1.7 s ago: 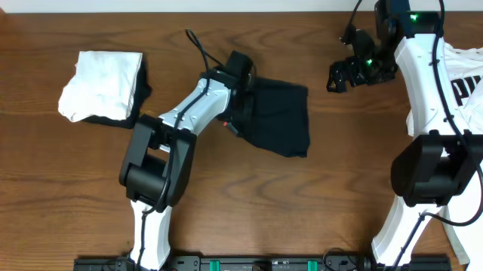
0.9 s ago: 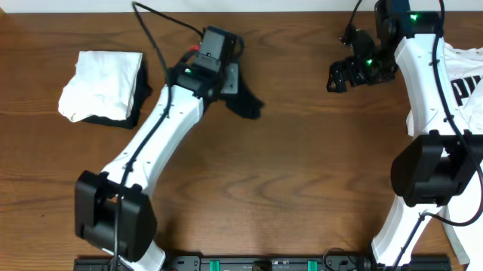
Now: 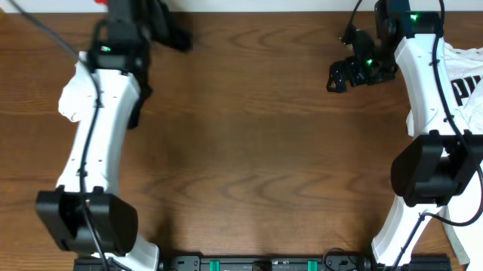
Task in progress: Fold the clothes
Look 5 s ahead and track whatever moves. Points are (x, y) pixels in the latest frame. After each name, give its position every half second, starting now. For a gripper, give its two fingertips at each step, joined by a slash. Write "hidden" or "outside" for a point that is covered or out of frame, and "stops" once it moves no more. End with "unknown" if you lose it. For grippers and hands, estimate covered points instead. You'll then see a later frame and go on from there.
black shorts with red waistband: (151, 19) (116, 50) (96, 59) (101, 48) (106, 53) (106, 52) (105, 58) (104, 68) (103, 77) (102, 85) (101, 85)
robot's left gripper: (129, 4)/(133, 3) (63, 30)/(66, 28) (73, 44)/(75, 41) (83, 45)/(85, 42) (79, 50)/(82, 47) (79, 49)/(82, 48) (77, 57)/(80, 56) (80, 91)/(83, 90) (66, 113)/(91, 92) (45, 85)/(63, 66) (64, 75)/(65, 74)

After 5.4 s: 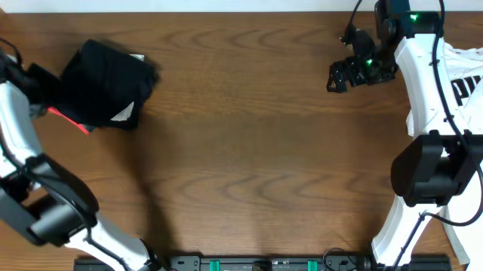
robot's left gripper: (55, 94)/(56, 93) (60, 98)/(60, 97) (83, 95)/(83, 95) (104, 118)/(105, 117) (112, 114)/(112, 112) (140, 88)/(145, 82) (146, 95)/(171, 76) stops

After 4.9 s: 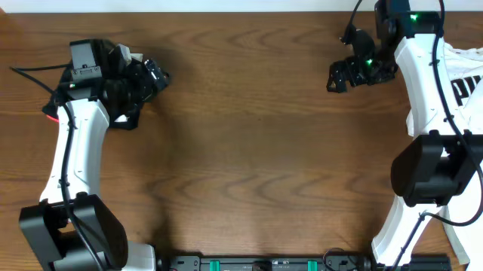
robot's right gripper: (329, 88)/(361, 81) (349, 72)/(390, 58) (392, 116)/(457, 90) (400, 221)/(470, 196) (378, 202)/(439, 180) (367, 166)/(421, 150) (362, 143)/(402, 142) (359, 145)/(396, 149) (356, 148)/(395, 152) stops

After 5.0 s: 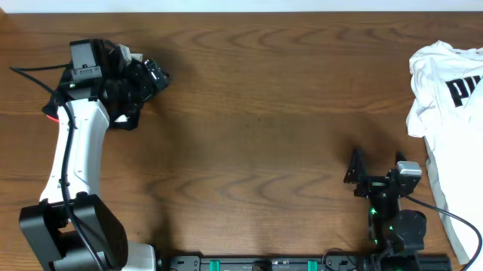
robot's left gripper: (146, 95)/(171, 76) (137, 78)/(168, 63) (120, 91)/(163, 92) (136, 147)/(176, 152) (157, 166)/(189, 167) (136, 146)/(172, 148) (129, 147)/(170, 147) (140, 152)/(180, 155) stops

